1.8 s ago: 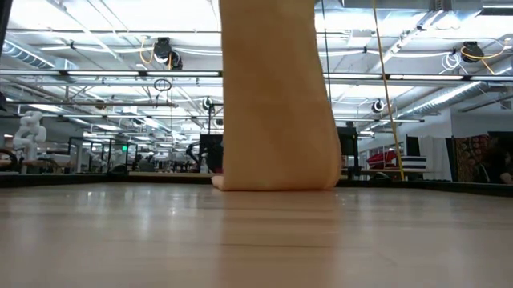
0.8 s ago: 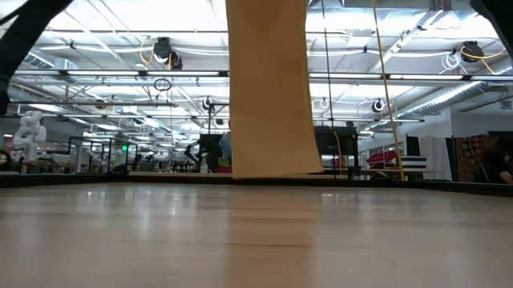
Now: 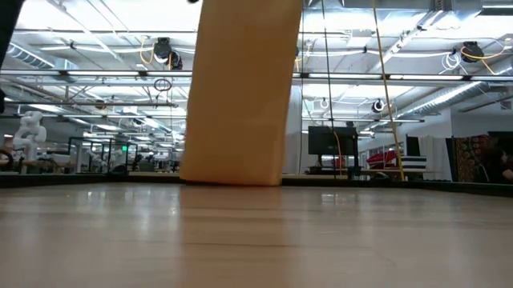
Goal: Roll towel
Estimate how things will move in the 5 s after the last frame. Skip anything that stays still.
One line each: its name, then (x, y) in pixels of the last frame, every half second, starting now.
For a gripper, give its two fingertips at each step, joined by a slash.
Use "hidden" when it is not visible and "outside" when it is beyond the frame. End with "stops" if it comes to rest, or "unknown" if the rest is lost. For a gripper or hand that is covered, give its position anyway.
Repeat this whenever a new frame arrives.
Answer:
yellow waffle towel: (241, 76) (250, 72) (260, 92) (264, 114) (261, 144) (261, 173) (261, 180) (262, 188) (263, 191) (263, 199) (265, 204)
robot's left gripper: outside outside outside outside (127, 74)/(127, 73) (114, 136)/(114, 135) (101, 151)/(100, 150) (87, 132)/(86, 131) (88, 161)/(87, 160) (102, 194)/(101, 193) (119, 197)/(119, 196)
robot's right gripper: outside outside outside outside (376, 95)/(376, 96) (405, 159)/(404, 160) (411, 161)/(410, 162) (449, 155)/(448, 155) (461, 189)/(460, 190) (444, 182)/(443, 183) (446, 217)/(446, 218)

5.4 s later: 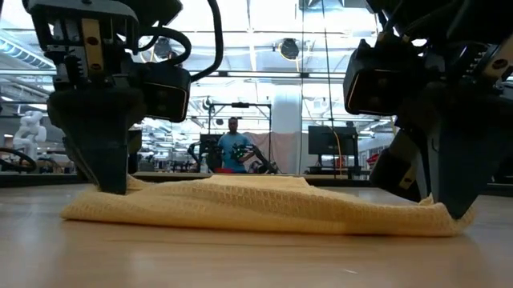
yellow waffle towel: (265, 204) (251, 203) (247, 204) (246, 205) (244, 206) (244, 206) (246, 207) (255, 209) (270, 207) (282, 196) (305, 204)
robot's left gripper: (113, 198)/(112, 194) (98, 116)/(93, 79) (84, 85)/outside (73, 176)/outside (40, 191)/(35, 192) outside (41, 222)/outside (66, 228)/(38, 237) (61, 186)/(58, 186) (136, 132)/(135, 131) (160, 202)/(160, 201)
robot's right gripper: (446, 218)/(445, 219) (451, 219)/(450, 219) (449, 216)/(449, 217) (448, 216)/(447, 217) (448, 216)/(447, 217) (448, 216)/(448, 217) (449, 216)/(448, 217) (449, 217)/(448, 217) outside/(511, 148) outside (472, 185)/(447, 211)

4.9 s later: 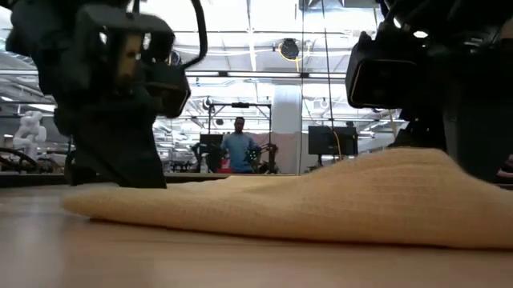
yellow waffle towel: (305, 204) (306, 203) (306, 202) (306, 202) (296, 203) (286, 204) (282, 202) (286, 201) (288, 201) stops
robot's left gripper: (160, 201)/(160, 200) (158, 202)/(159, 201) (158, 202)/(158, 202) (157, 203)/(157, 202) (107, 187)/(107, 186) (22, 160)/(22, 159) (86, 199)/(86, 198) (104, 201)/(103, 198) (120, 199)/(119, 197) (142, 196)/(143, 194) (152, 193)/(153, 191)
robot's right gripper: (469, 187)/(448, 209) (481, 104)/(450, 137) outside/(459, 184) outside/(482, 206) outside outside outside (508, 217)/(486, 229) (505, 182)/(477, 204) (492, 24)/(438, 94) outside/(445, 206)

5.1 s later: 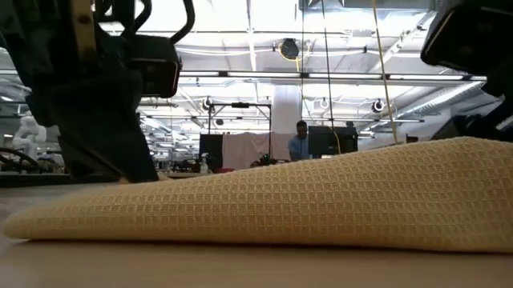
yellow waffle towel: (291, 202) (273, 198) (275, 201) (277, 203) (278, 203) (279, 199) (278, 185) (277, 175) (281, 166) (281, 170) (281, 173)
robot's left gripper: (150, 189)/(150, 186) (103, 138)/(100, 129) (91, 14)/outside (125, 143)/outside (143, 211)/(12, 259) (119, 235)/(84, 246) (89, 220)/(85, 219) (94, 186)/(92, 182) (108, 175)/(110, 168) (108, 175)/(112, 168) (120, 163)/(124, 156)
robot's right gripper: outside/(446, 222) outside/(454, 236) outside/(453, 236) outside/(454, 236) outside/(458, 239) outside/(440, 229) outside/(475, 114) outside/(476, 77) outside/(495, 103) outside/(500, 108) outside/(483, 180)

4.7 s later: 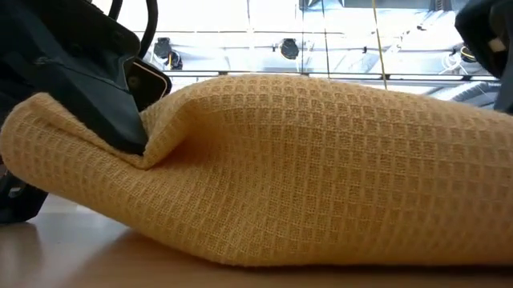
yellow waffle towel: (281, 171) (281, 174) (281, 177) (278, 179) (275, 182) (273, 184) (256, 183) (240, 182) (224, 182) (216, 184) (245, 185)
robot's left gripper: (117, 167)/(121, 161) (119, 162)/(122, 156) (118, 164)/(122, 158) (115, 170)/(118, 164) (128, 171)/(131, 165) (52, 194)/(62, 163) outside outside (147, 73)/outside (113, 186)/(50, 147) (43, 202)/(40, 199)
robot's right gripper: outside/(500, 141) outside/(464, 175) outside/(486, 195) outside/(472, 186) outside outside outside (430, 255)/(430, 255) (392, 239)/(392, 239) (381, 236)/(380, 236) (412, 199)/(403, 210)

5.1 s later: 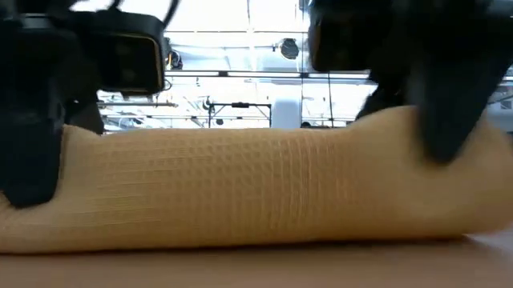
yellow waffle towel: (248, 186) (264, 186) (261, 185) (260, 188) (258, 194) (258, 198) (251, 195) (244, 192) (244, 193) (244, 196) (244, 198)
robot's left gripper: (33, 199)/(31, 197) (89, 201)/(90, 200) (100, 220)/(100, 218) (98, 220)/(99, 218) (97, 220)/(97, 219) (99, 220)/(100, 219) (35, 219)/(34, 166) (5, 45)/outside (109, 92)/outside (109, 198)/outside (95, 210)/(36, 220)
robot's right gripper: (436, 170)/(420, 189) outside/(487, 98) (458, 94)/(389, 128) (412, 63)/(360, 93) (417, 175)/(369, 169) (414, 231)/(369, 210) (383, 236)/(367, 227) (378, 234)/(371, 230) (376, 233)/(370, 230) (374, 233)/(368, 229) (381, 236)/(375, 233)

